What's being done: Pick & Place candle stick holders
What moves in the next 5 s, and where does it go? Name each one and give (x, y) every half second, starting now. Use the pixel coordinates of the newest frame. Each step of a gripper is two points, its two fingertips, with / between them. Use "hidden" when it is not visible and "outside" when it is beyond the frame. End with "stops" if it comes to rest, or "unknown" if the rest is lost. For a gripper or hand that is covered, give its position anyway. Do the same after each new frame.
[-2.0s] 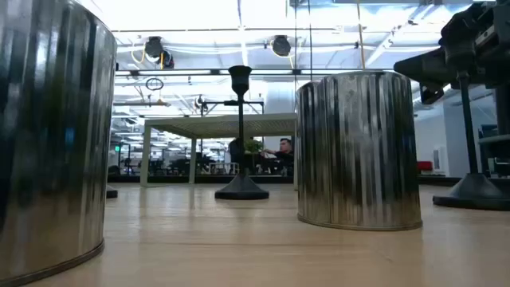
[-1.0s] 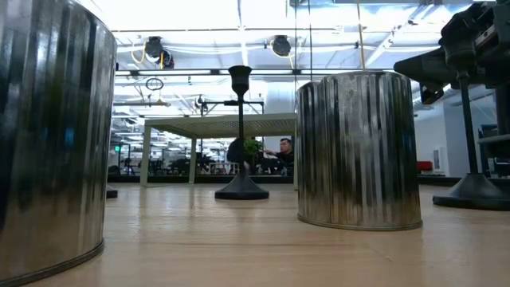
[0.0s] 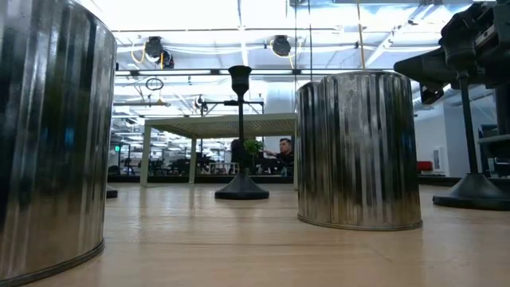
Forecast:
robot's left gripper: (128, 70)/(125, 68) (128, 70)/(125, 68) (128, 70)/(125, 68) (128, 70)/(125, 68) (128, 69)/(125, 68) (132, 69)/(130, 68) (135, 70)/(133, 69) (134, 44)/(132, 42) (138, 37)/(134, 33) (150, 15)/(139, 3) (116, 70)/(101, 58)
robot's right gripper: (396, 76)/(396, 76) (396, 76)/(396, 76) (396, 76)/(396, 76) (396, 76)/(396, 76) (396, 76)/(396, 76) (393, 52)/(393, 52) (396, 33)/(396, 33) (391, 41)/(389, 43) outside/(385, 5) outside outside

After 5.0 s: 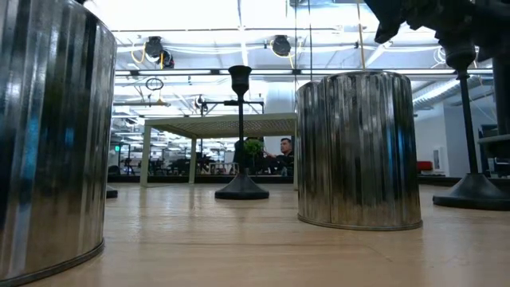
black candlestick holder: (93, 134) (93, 134) (100, 126) (163, 40) (198, 42) (202, 80) (204, 96) stops
robot's left gripper: (116, 70)/(101, 58) (127, 133)/(115, 126) (131, 96)/(130, 95) outside (210, 54)/(211, 54) (211, 83)/(212, 83) (207, 90)/(212, 87) (196, 82)/(200, 75) (179, 58)/(167, 51) (198, 93)/(190, 88) (226, 112)/(223, 108)
robot's right gripper: outside outside outside outside (346, 3)/(339, 16) (341, 17)/(334, 29) (341, 19)/(334, 30) (346, 16)/(333, 33) (346, 20)/(333, 37) stops

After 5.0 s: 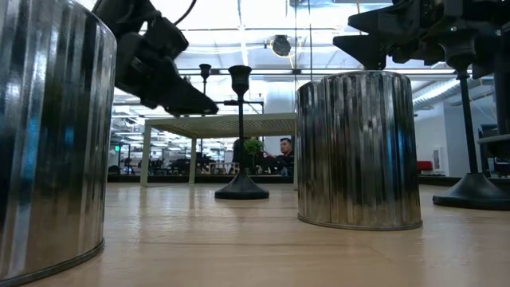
black candlestick holder: (241, 132) (241, 132) (241, 132) (237, 101) (231, 62) (228, 57) (228, 75) (230, 83) (235, 87) (239, 90) (242, 92)
robot's left gripper: (226, 112)/(223, 108) (245, 123)/(244, 119) (261, 127)/(261, 126) (258, 101)/(258, 100) (244, 39)/(244, 38) (243, 44)/(243, 44) (232, 70)/(233, 70) (235, 81)/(235, 80) (244, 80)/(244, 80) (245, 87)/(247, 86) (244, 90)/(248, 89)
robot's right gripper: (346, 23)/(333, 40) (346, 23)/(333, 40) (346, 28)/(333, 45) (346, 30)/(333, 47) (346, 30)/(333, 47) (346, 30)/(333, 47) (346, 33)/(333, 49) (346, 33)/(333, 49) (346, 33)/(333, 49) (346, 33)/(333, 49) (348, 15)/(335, 33)

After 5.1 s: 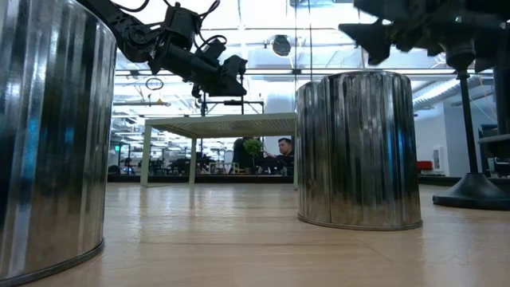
black candlestick holder: (471, 122) (471, 122) (471, 122) (471, 122) (471, 122) (471, 122) (422, 100) (341, 62) (277, 38) (280, 66) (283, 85)
robot's left gripper: (244, 91)/(248, 89) (243, 94)/(246, 93) (232, 71)/(235, 69) (233, 58)/(236, 55) (209, 15)/(210, 10) outside (179, 1)/outside (174, 16)/(173, 11) (169, 25)/(169, 21) stops
robot's right gripper: (354, 2)/(340, 22) outside/(409, 12) outside/(421, 16) (450, 11)/(396, 34) (470, 63)/(417, 82) (453, 88)/(427, 97) (445, 97)/(443, 97) (314, 11)/(312, 12) (259, 8)/(260, 8) (273, 61)/(273, 62) (272, 77)/(273, 78)

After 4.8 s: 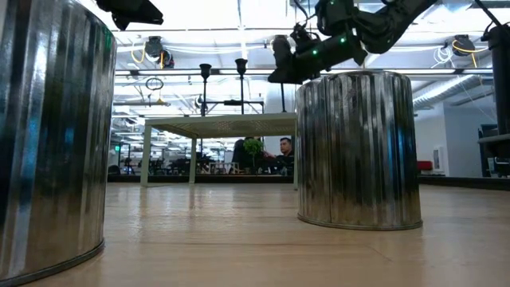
robot's left gripper: (170, 25)/(169, 21) (170, 25)/(169, 21) (167, 30)/(166, 26) (144, 49)/(141, 44) (90, 79)/(76, 72) (12, 103)/outside (26, 94)/(4, 81) (43, 92)/(28, 77) (60, 103)/(47, 92) (51, 119)/(35, 111) (45, 136)/(29, 131)
robot's right gripper: (271, 76)/(271, 77) (270, 79)/(273, 80) (270, 79)/(279, 82) (289, 77)/(297, 81) (293, 54)/(295, 65) (292, 33)/(289, 46) (292, 34)/(289, 46) (294, 47)/(290, 57) (298, 46)/(291, 58) (305, 34)/(293, 47) (305, 34)/(292, 47)

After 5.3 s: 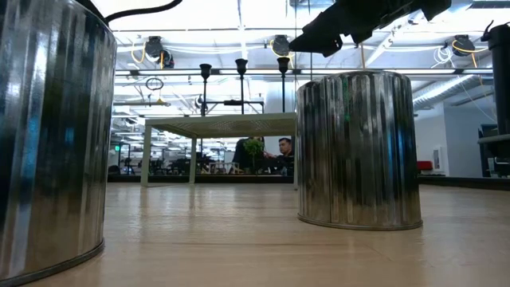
ribbed silver cup: hidden (111, 72) (148, 71) (176, 86) (181, 102) stops
robot's left gripper: (43, 140)/(34, 138) (103, 109)/(103, 109) (165, 53)/(165, 53) (176, 95)/(176, 95) (183, 94)/(184, 94) (185, 93)/(187, 91) (177, 50)/(177, 48) (160, 15)/(159, 14) (113, 19)/(109, 16) (90, 0)/outside (61, 12)/outside
robot's right gripper: (305, 34)/(292, 47) (304, 33)/(292, 46) (294, 11)/(283, 26) (288, 12)/(281, 27) (288, 12)/(281, 27) (288, 13)/(281, 27) (286, 25)/(279, 38) (301, 9)/(287, 29) (315, 13)/(296, 33) (332, 52)/(311, 68) (341, 69)/(317, 79)

